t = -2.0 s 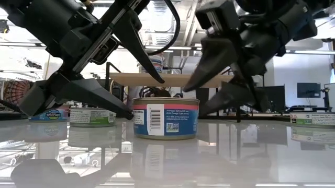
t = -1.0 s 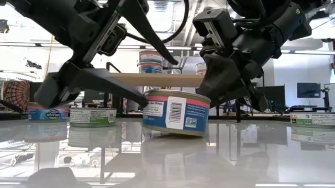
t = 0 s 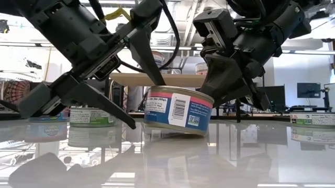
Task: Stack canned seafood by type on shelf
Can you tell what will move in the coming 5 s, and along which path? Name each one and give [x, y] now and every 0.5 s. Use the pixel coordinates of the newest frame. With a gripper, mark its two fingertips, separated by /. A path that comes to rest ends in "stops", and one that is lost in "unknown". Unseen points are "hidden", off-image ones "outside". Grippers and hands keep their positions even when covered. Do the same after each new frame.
blue and pink salmon can: [179, 111] [195, 108] [212, 106] [225, 104] [225, 104] [226, 104] [227, 104] [227, 104] [227, 104] [226, 104] [223, 104]
robot's left gripper: [141, 124]/[169, 95] [160, 113]/[184, 85] [156, 113]/[182, 82] [166, 103]/[191, 69] [162, 107]/[188, 74] [213, 46]/[230, 7] [201, 24]/outside [223, 44]/[258, 15] [216, 52]/[250, 26] [212, 57]/[259, 20] [201, 67]/[249, 35]
robot's right gripper: [208, 121]/[211, 124] [211, 124]/[214, 127] [221, 119]/[223, 121] [264, 90]/[265, 91] [285, 85]/[285, 87] [291, 86]/[291, 88] [293, 86]/[293, 88] [293, 85]/[293, 88] [293, 85]/[292, 87] stops

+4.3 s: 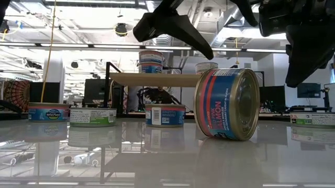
blue and pink salmon can: [227, 104] [224, 104] [222, 104] [219, 104] [199, 105] [191, 105] [180, 99] [137, 89] [125, 105] [130, 105] [135, 105]
robot's left gripper: [215, 54]/[253, 25] [208, 59]/[257, 22] [198, 86]/[245, 58] [186, 106]/[229, 88] [169, 111]/[208, 100] [172, 106]/[199, 100] [171, 87]/[187, 85] [113, 81]/[115, 88] [113, 90]/[124, 100] [119, 94]/[132, 101] [115, 96]/[135, 103]
robot's right gripper: [292, 84]/[292, 86] [291, 83]/[291, 86] [291, 84]/[291, 86] [291, 84]/[291, 86] [290, 84]/[290, 86] [290, 84]/[290, 86] [289, 84]/[289, 86] [285, 83]/[285, 85] [283, 83]/[284, 85] [281, 80]/[281, 82] [279, 78]/[279, 81]

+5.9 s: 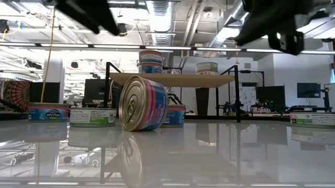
blue and pink salmon can: [143, 103] [143, 103] [143, 103] [143, 103] [143, 103] [144, 104] [130, 93] [93, 99] [123, 102] [138, 109] [143, 118]
robot's left gripper: [98, 33]/[114, 35] [87, 37]/[80, 14] [75, 41]/[61, 15] [73, 46]/[59, 22] [73, 47]/[58, 23] [73, 47]/[59, 23] [72, 48]/[58, 26] stops
robot's right gripper: [237, 43]/[237, 43] [183, 47]/[183, 47] [154, 58]/[159, 61] [153, 56]/[166, 63] [142, 49]/[173, 66] [134, 91]/[166, 101] [124, 76]/[148, 90] [93, 76]/[114, 102] [134, 77]/[154, 107] [133, 79]/[160, 116] [172, 63]/[201, 90]

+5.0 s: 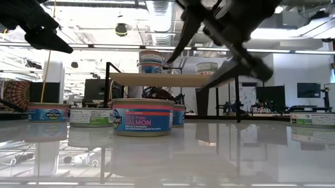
blue and pink can with white text panel: [151, 57] [151, 57] [151, 57] [151, 57] [151, 57] [151, 57] [143, 59] [141, 60] [140, 60] [140, 61] [136, 60]
blue and pink salmon can: [150, 68] [150, 68] [150, 68] [150, 68] [150, 68] [150, 68] [143, 70] [141, 71] [140, 71] [140, 71] [136, 71]
robot's left gripper: [72, 49]/[58, 26] [75, 45]/[68, 10] [96, 47]/[106, 10] [109, 31]/[117, 1] [91, 33]/[91, 8] [81, 34]/[79, 14] [81, 34]/[80, 15] [82, 34]/[82, 16] stops
robot's right gripper: [172, 63]/[201, 90] [210, 53]/[238, 74] [252, 56]/[270, 67] [251, 31]/[257, 47] [183, 39]/[188, 45] [162, 64]/[162, 64] [153, 65]/[153, 65] [156, 63]/[156, 64] [151, 59]/[152, 59] [153, 61]/[153, 61] [152, 57]/[152, 57]

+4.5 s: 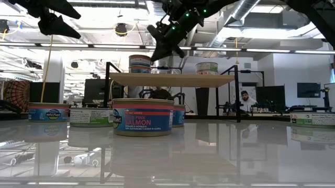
blue and pink can with white text panel: [140, 61] [136, 60] [133, 60] [130, 60] [130, 60] [130, 60] [130, 60] [130, 60] [130, 60] [130, 60] hidden
blue and pink salmon can: [140, 71] [136, 71] [132, 71] stops
robot's left gripper: [81, 36]/[81, 19] [81, 36]/[81, 19] [81, 36]/[81, 19] [78, 40]/[79, 23] [79, 38]/[82, 22] [102, 38]/[107, 21] [124, 73]/[147, 52] [130, 101]/[158, 86] [129, 102]/[155, 89] [127, 102]/[153, 90] [130, 112]/[156, 96]
robot's right gripper: [153, 61]/[153, 61] [152, 57]/[152, 57] [153, 63]/[154, 64] [149, 65]/[149, 65] [162, 65]/[163, 65] [193, 56]/[193, 56] [248, 61]/[248, 62] [217, 77]/[223, 85] [182, 98]/[192, 109] [173, 109]/[180, 115] [176, 112]/[180, 115]

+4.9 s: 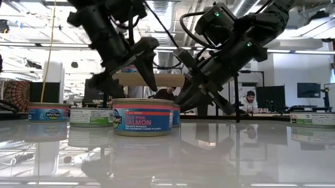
blue and pink salmon can: [160, 115] [165, 115] [170, 114] [173, 112] [174, 112] [174, 111] [178, 112] [184, 113] [192, 115] [201, 116] [205, 117]
robot's left gripper: [130, 107]/[155, 93] [133, 115]/[159, 94] [141, 118]/[168, 92] [152, 120]/[180, 89] [153, 119]/[180, 89] [148, 123]/[178, 90] [152, 119]/[179, 88] [156, 116]/[181, 84] [154, 117]/[180, 86] [157, 115]/[183, 82] [158, 114]/[183, 80]
robot's right gripper: [175, 110]/[179, 114] [183, 112]/[186, 116] [187, 116]/[189, 117] [190, 117]/[191, 118] [194, 120]/[195, 121] [195, 120]/[196, 121] [195, 118]/[196, 119] [193, 114]/[194, 115] [209, 105]/[210, 106] [214, 98]/[218, 101] [228, 101]/[237, 106]

